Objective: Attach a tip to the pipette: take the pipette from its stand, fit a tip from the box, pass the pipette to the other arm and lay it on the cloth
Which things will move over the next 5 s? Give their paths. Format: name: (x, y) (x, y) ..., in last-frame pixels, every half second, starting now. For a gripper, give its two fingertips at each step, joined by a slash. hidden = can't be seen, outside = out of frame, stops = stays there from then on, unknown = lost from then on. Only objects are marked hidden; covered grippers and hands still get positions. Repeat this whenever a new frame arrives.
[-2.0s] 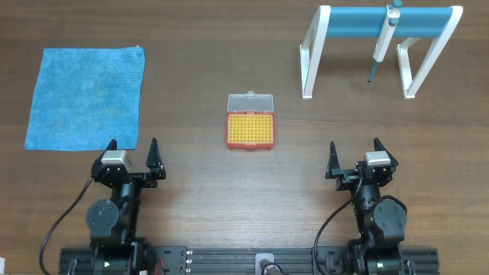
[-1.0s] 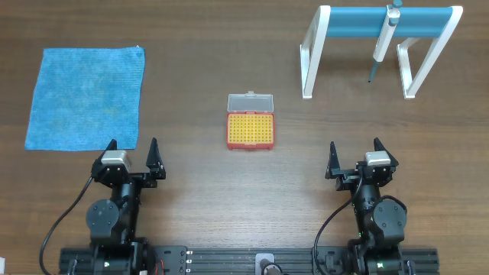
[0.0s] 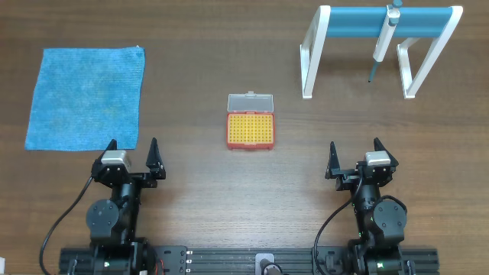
white and blue pipette: (386, 37) (386, 37) (386, 37) (386, 37) (386, 37) (385, 37) (384, 37) (384, 37) (386, 34) (338, 55) (290, 76)
right gripper: (332, 141)/(376, 138) (332, 141)/(377, 138) (359, 106)/(402, 110) (360, 60)/(401, 61) (358, 45)/(397, 45) (361, 43)/(393, 43) (366, 43)/(390, 43) (371, 42)/(387, 42) (374, 35)/(390, 37) (326, 56)/(342, 55) (277, 77)/(293, 74)

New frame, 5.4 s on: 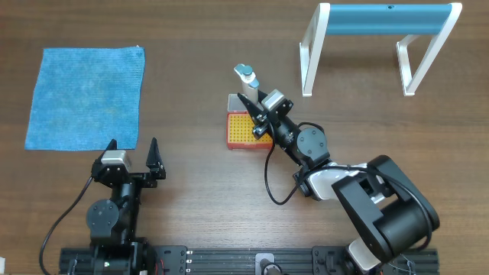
white and blue pipette: (251, 93) (249, 95) (249, 94) (250, 95) (249, 96) (249, 97) (249, 97) (251, 94) (252, 82) (244, 73) (236, 73)
yellow pipette tip: (249, 128) (249, 128) (249, 128) (249, 128) (249, 128) hidden hidden hidden hidden hidden (241, 146)
right gripper: (238, 94)/(254, 89) (236, 98)/(253, 93) (236, 100)/(253, 96) (237, 101)/(254, 97) (236, 102)/(253, 98) (236, 103)/(253, 99) (236, 104)/(253, 100) (238, 99)/(256, 95) (239, 89)/(256, 85) (231, 87)/(245, 83) (222, 91)/(233, 89)

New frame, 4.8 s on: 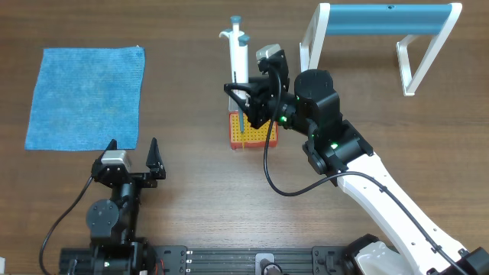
white and blue pipette: (239, 70) (237, 75) (232, 83) (228, 88) (226, 90) (225, 92) (198, 98) (118, 80) (77, 73) (68, 77) (72, 81)
yellow pipette tip: (243, 142) (237, 150) (234, 160) (233, 166) (233, 169) (237, 170) (222, 165) (160, 147) hidden hidden hidden
left gripper: (114, 140)/(154, 138) (144, 139)/(162, 144) (172, 126)/(176, 138) (195, 84)/(193, 96) (228, 78)/(222, 86) (238, 76)/(232, 82) (206, 80)/(201, 85) (123, 68)/(117, 73) (81, 62)/(74, 65) (73, 63)/(64, 65) (79, 66)/(69, 65)
right gripper: (225, 86)/(237, 83) (221, 92)/(231, 91) (216, 101)/(225, 100) (213, 106)/(221, 107) (211, 109)/(220, 109) (208, 115)/(219, 113) (249, 94)/(258, 97) (303, 105)/(313, 113) (331, 116)/(346, 118) (342, 122)/(361, 111) (347, 125)/(370, 107)

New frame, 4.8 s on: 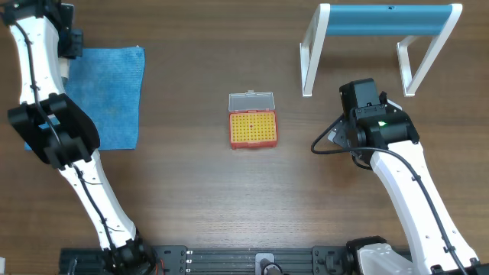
white and blue pipette: (63, 79) (87, 84) stops
left gripper: (69, 64)/(59, 64) (95, 68)/(85, 66) (95, 66)/(85, 65) (96, 64)/(86, 63) (98, 66)/(86, 66) (96, 47)/(84, 51) (94, 28)/(81, 36) (99, 42)/(95, 52) (112, 106)/(135, 112) (123, 157)/(167, 160) (121, 152)/(167, 154)
right gripper: (348, 125)/(371, 107) (346, 125)/(368, 107) (346, 125)/(368, 107) (346, 125)/(368, 107) (346, 124)/(368, 105) (350, 109)/(378, 100) (354, 94)/(388, 94) (369, 106)/(412, 110) (402, 157)/(455, 161) (429, 198)/(487, 201) (428, 197)/(487, 201)

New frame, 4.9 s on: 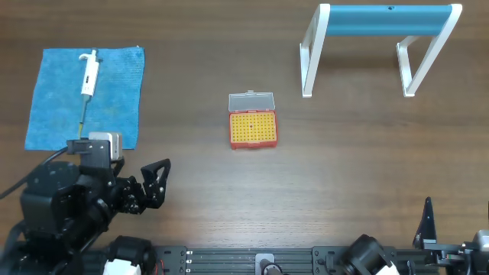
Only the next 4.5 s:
left gripper: (123, 158)/(169, 160) (115, 128)/(159, 132) (125, 138)/(165, 138) stops
right gripper: (429, 197)/(487, 201) (427, 197)/(487, 201) (427, 197)/(487, 201) (427, 197)/(487, 201) (401, 171)/(459, 176) (341, 137)/(387, 135) stops

